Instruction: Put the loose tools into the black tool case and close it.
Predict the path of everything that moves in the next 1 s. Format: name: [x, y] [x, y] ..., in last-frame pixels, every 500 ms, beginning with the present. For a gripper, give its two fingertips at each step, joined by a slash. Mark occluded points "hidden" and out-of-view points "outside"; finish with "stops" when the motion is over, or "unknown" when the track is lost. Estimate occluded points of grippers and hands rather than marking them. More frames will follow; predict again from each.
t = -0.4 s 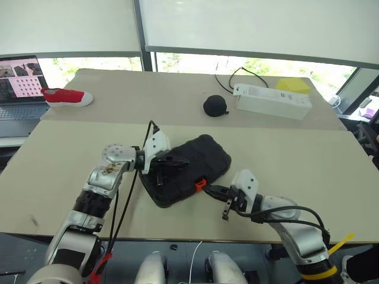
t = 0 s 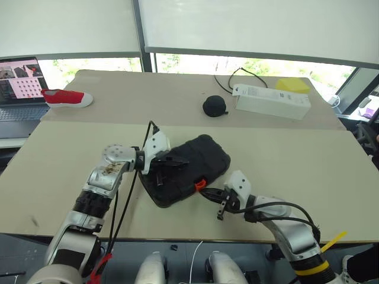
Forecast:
left gripper: [189, 161]/[189, 163] [176, 158]/[178, 168] [94, 176]/[111, 193]
right gripper: [200, 190]/[200, 192] [213, 182]/[207, 189] [268, 169]/[255, 191]

